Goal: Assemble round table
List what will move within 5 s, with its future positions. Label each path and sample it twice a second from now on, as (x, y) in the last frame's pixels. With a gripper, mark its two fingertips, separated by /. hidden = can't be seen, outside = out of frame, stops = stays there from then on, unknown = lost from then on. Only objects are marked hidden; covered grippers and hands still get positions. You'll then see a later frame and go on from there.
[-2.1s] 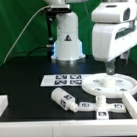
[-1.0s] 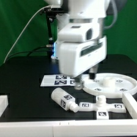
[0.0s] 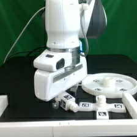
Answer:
white cylindrical table leg: (64, 100) (63, 96) (56, 84) (48, 82) (35, 82) (31, 82) (27, 84) (28, 87) (27, 87) (26, 87) (26, 87)
gripper: (58, 107)/(71, 98) (61, 105)/(68, 99) (50, 84)/(55, 80) (43, 85)/(45, 81) (35, 85)/(32, 81) (31, 82)/(22, 79) (32, 83)/(20, 82) (32, 86)/(21, 87) (35, 87)/(18, 87) (30, 76)/(10, 74) (36, 73)/(16, 69)

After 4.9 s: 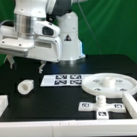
white cross-shaped table base: (102, 106) (102, 106) (102, 106) (102, 106) (102, 106) (102, 106) (102, 106) (102, 106) (99, 106) (97, 105) (92, 104)
gripper: (36, 73)/(16, 69) (36, 73)/(17, 69) (51, 75)/(42, 68) (44, 75)/(44, 67) (56, 81)/(71, 74) (60, 81)/(79, 75) (83, 87)/(106, 83) (87, 92)/(110, 89) (92, 104)/(115, 101) (98, 104)/(111, 102) (84, 99)/(91, 98)

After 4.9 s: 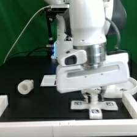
white cross-shaped table base: (95, 105) (83, 98) (66, 86) (59, 81) (56, 85) (57, 87) (58, 88) stops
gripper: (89, 102)/(97, 101) (75, 93)/(82, 92) (62, 84)/(69, 83) (54, 78)/(61, 77) (51, 81)/(57, 80) (54, 85)/(60, 84) (51, 81)/(67, 78) (77, 70)/(95, 68) (84, 70)/(102, 68) (99, 80)/(117, 77) (100, 84)/(117, 82)

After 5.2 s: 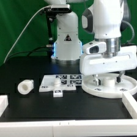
white round tabletop: (110, 85) (109, 85) (99, 74) (90, 71) (90, 79) (91, 89) (90, 99) (91, 102) (91, 104) (92, 107) (92, 107)
gripper: (101, 85)/(118, 82) (104, 84)/(115, 83) (91, 65)/(102, 63) (84, 67)/(96, 65) (85, 80)/(97, 76) (84, 83)/(96, 79) (85, 99)/(97, 94) (85, 100)/(97, 96) (85, 106)/(98, 102) (82, 107)/(100, 102) (67, 93)/(88, 88)

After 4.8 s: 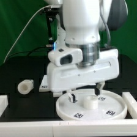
white cylindrical table leg: (26, 87) (26, 87) (26, 87) (26, 87) (26, 87) (26, 87) (26, 87) (26, 87) (26, 87) (26, 87) (28, 82)
gripper: (75, 102)/(96, 96) (66, 92)/(88, 87) (47, 87)/(69, 84) (35, 84)/(57, 83) (17, 81)/(38, 80) (20, 82)/(40, 79) (11, 83)/(31, 82) (12, 82)/(32, 82) (14, 84)/(33, 85) (16, 87)/(35, 88) (20, 87)/(31, 88)

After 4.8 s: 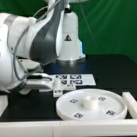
white cylindrical table leg: (26, 87) (31, 75) (38, 65) (47, 65) (55, 65) (67, 67) (80, 70) (87, 72) (92, 76) (91, 80) (90, 82)
gripper: (17, 87)/(33, 88) (22, 82)/(33, 82) (29, 67)/(42, 66) (42, 63)/(56, 62) (46, 62)/(61, 61) (62, 59)/(77, 59) (61, 62)/(76, 62) (79, 66)/(94, 66) (88, 69)/(103, 68) (85, 75)/(100, 74) (82, 76)/(97, 76)

